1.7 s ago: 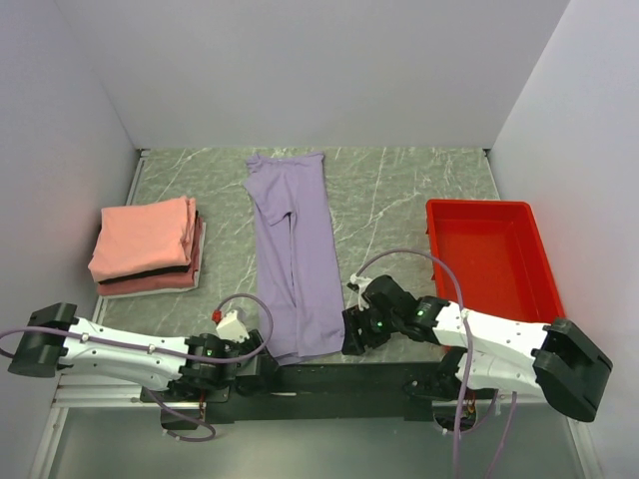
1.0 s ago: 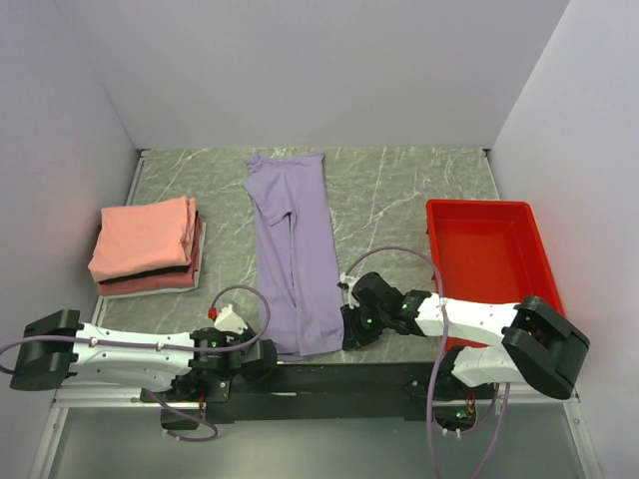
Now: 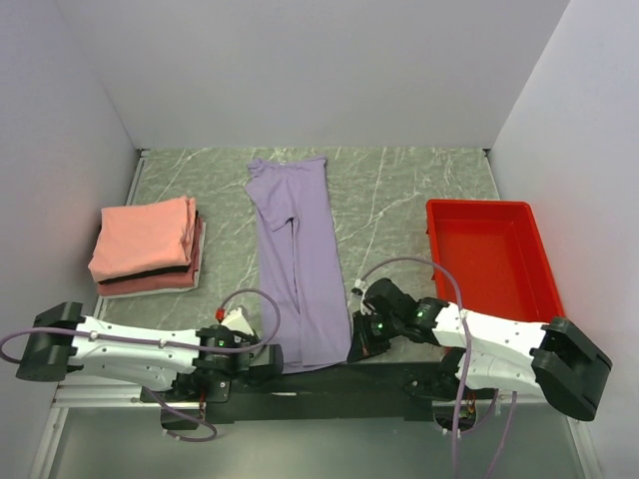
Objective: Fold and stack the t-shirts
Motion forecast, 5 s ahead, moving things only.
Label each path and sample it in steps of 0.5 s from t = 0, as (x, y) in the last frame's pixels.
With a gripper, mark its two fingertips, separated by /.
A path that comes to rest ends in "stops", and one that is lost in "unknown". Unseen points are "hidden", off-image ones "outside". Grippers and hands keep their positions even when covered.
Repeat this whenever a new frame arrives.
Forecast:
purple t-shirt: (299, 264) (297, 246) (296, 235) (295, 228) (294, 227) (294, 226) (294, 226) (294, 226) (294, 226) (295, 230) (299, 239)
robot's left gripper: (268, 371)/(268, 371) (271, 317)/(271, 317) (262, 265)/(262, 265) (262, 236)/(262, 236) (264, 232)/(264, 232) (252, 227)/(279, 213) (244, 263)/(271, 248) (251, 293)/(265, 284) (261, 290)/(261, 290) (261, 290)/(261, 290) (257, 285)/(257, 285)
robot's right gripper: (348, 360)/(348, 360) (334, 305)/(334, 305) (330, 260)/(330, 260) (325, 235)/(325, 235) (323, 230)/(323, 230) (313, 221)/(335, 224) (328, 250)/(352, 253) (331, 274)/(353, 276) (332, 275)/(350, 277) (333, 282)/(341, 282) (333, 284)/(333, 284)

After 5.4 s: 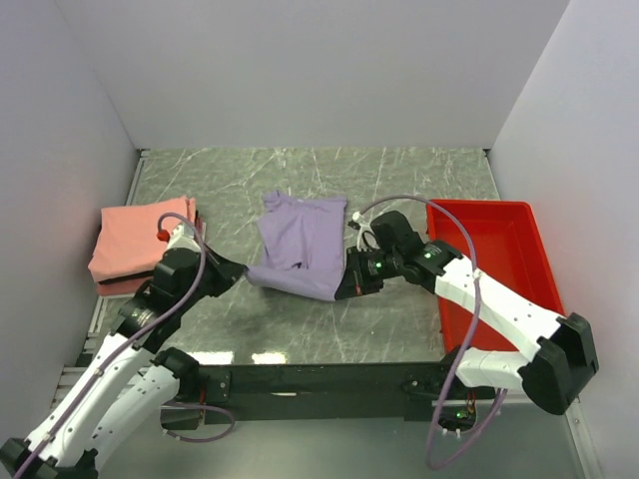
robot's left gripper: (245, 267)/(245, 267) (250, 248)/(250, 248) (253, 218)/(253, 218) (264, 201)/(264, 201) (270, 200)/(270, 200) (270, 199)/(275, 197) (258, 196)/(284, 183) (276, 203)/(301, 191) (271, 202)/(296, 190) (245, 206)/(275, 194) (249, 243)/(278, 232)
robot's right gripper: (336, 296)/(336, 296) (338, 285)/(338, 285) (340, 248)/(340, 248) (341, 232)/(341, 232) (342, 220)/(342, 220) (341, 212)/(344, 213) (336, 204)/(358, 212) (321, 201)/(341, 209) (322, 203)/(343, 210) (361, 209)/(385, 214) (375, 248)/(402, 253)

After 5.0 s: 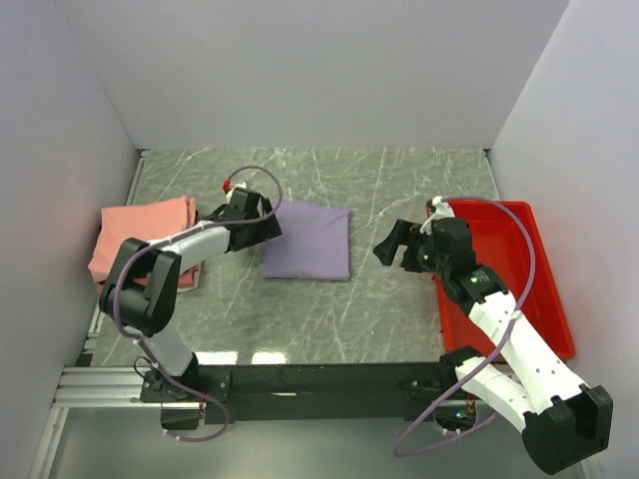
purple t-shirt: (307, 241) (307, 241) (309, 242) (302, 242) (260, 237) (214, 225) (188, 208) (173, 205) (164, 219) (161, 229) (156, 228)
robot's left gripper: (249, 243)/(278, 232) (270, 236)/(285, 230) (290, 230)/(290, 230) (274, 227)/(275, 227) (237, 211)/(238, 211) (199, 194)/(200, 194) (181, 173)/(182, 173) (159, 173)/(160, 173) (134, 197)/(135, 197) (132, 210)/(132, 210) (119, 208)/(120, 208)
robot's right gripper: (375, 248)/(402, 253) (375, 250)/(403, 254) (375, 254)/(403, 258) (377, 253)/(406, 257) (378, 254)/(407, 258) (377, 256)/(406, 261) (376, 260)/(405, 265) (376, 263)/(405, 268) (374, 265)/(402, 270) (375, 266)/(403, 270) (378, 267)/(407, 272)

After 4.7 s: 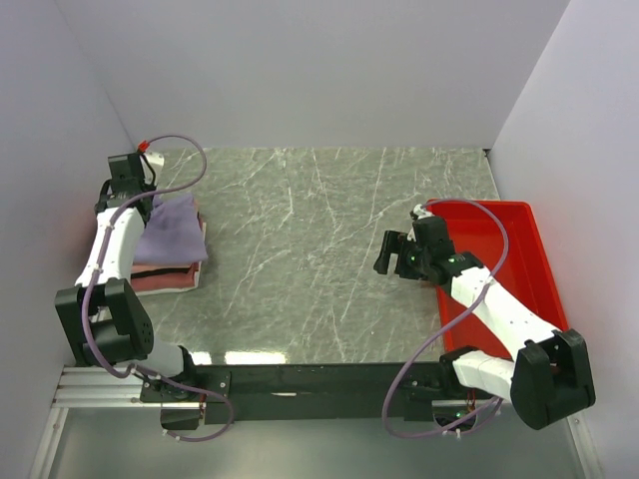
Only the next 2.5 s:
purple t-shirt: (160, 229) (152, 228) (148, 229) (141, 231) stops
robot's left gripper: (128, 209)/(128, 209) (117, 206)/(118, 206) (108, 205)/(116, 208) (80, 169)/(122, 177) (150, 107)/(191, 111) (276, 184)/(310, 192)
robot's right gripper: (376, 266)/(405, 271) (380, 267)/(409, 272) (381, 266)/(411, 270) (382, 264)/(412, 269) (386, 260)/(416, 266) (391, 254)/(421, 261)

